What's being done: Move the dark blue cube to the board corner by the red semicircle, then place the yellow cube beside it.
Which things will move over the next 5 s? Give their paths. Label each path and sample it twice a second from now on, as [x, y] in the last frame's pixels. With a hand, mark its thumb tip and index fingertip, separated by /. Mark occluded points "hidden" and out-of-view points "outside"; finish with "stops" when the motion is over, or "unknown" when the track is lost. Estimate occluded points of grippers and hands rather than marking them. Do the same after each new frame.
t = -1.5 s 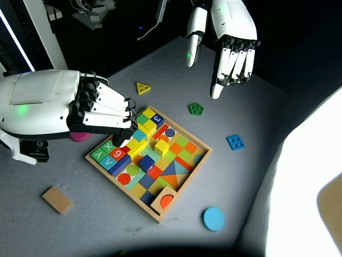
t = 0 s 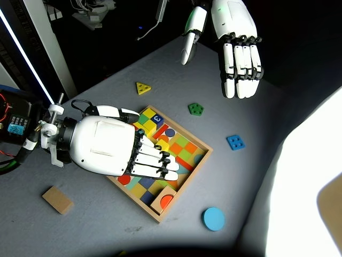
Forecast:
left robot hand: [139, 116]/[162, 153] [133, 119]/[156, 155] [128, 123]/[151, 157] [127, 127]/[150, 161] [127, 132]/[149, 167] [128, 152]/[146, 188] [132, 149]/[150, 183] [139, 130]/[159, 163] [145, 112]/[168, 142] [146, 113]/[167, 142] [143, 114]/[165, 142]

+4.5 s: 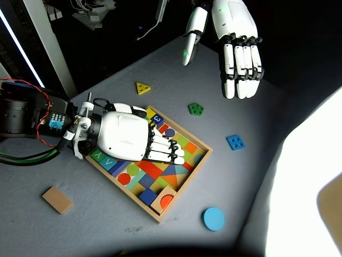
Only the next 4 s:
left robot hand: [146, 113]/[167, 142] [143, 114]/[165, 142] [142, 128]/[162, 159] [139, 136]/[160, 170] [137, 144]/[157, 180] [133, 146]/[153, 184] [124, 126]/[144, 162] [115, 106]/[134, 140] [107, 90]/[127, 123]
right robot hand: [185, 65]/[230, 98] [184, 64]/[229, 98] [185, 64]/[229, 97] [185, 64]/[229, 98] [185, 64]/[229, 98] [185, 64]/[227, 98] [185, 64]/[220, 95] [186, 64]/[212, 92] [186, 64]/[206, 90]

